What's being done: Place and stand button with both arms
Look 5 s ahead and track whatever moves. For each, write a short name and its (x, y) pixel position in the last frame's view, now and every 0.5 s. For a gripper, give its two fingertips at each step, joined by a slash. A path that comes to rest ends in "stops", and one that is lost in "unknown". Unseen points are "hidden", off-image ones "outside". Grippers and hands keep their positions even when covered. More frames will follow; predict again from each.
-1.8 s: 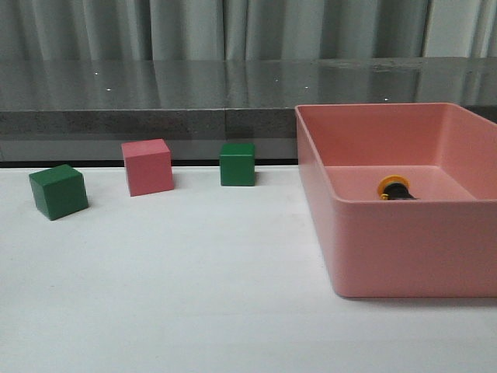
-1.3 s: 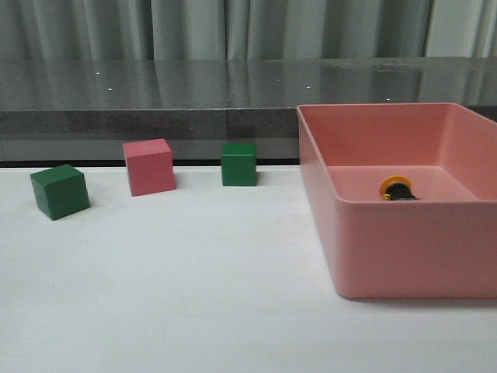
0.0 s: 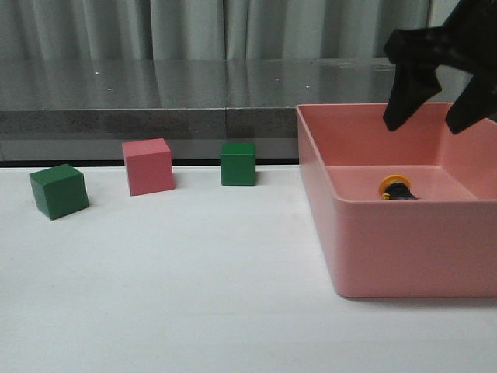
yellow-capped push button: (398, 195) (398, 195) (363, 86) (190, 74) (148, 225) (154, 234) (158, 239) stops
robot's right gripper: (402, 126)/(452, 129) (391, 219)/(435, 219) (392, 139)/(422, 139) (211, 105)/(225, 88) (172, 243)/(176, 219) (173, 256)/(178, 219) (215, 38)/(215, 38) outside outside outside outside

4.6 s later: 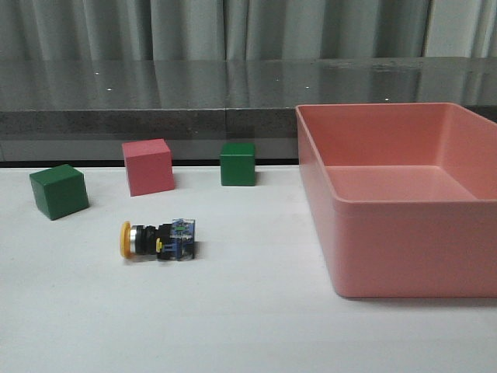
yellow-capped push button: (158, 239) (158, 239) (158, 239) (158, 239) (158, 239) (158, 239) (158, 239) (158, 239) (138, 218) (124, 210) (114, 212)
robot's left gripper: outside outside outside (54, 40)/(102, 57) (138, 110)/(142, 134) (134, 128)/(137, 149) (150, 178)/(143, 208) (161, 245)/(155, 271) (157, 254)/(153, 267) (89, 148)/(76, 166) (94, 164)/(74, 184)

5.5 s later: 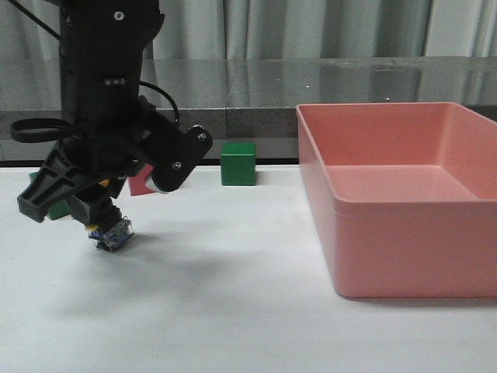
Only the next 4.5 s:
yellow-capped push button: (103, 214) (113, 215) stops
robot's left gripper: (104, 198)/(85, 217) (114, 188)/(79, 227) (11, 117)/(6, 138) outside outside outside outside outside stops

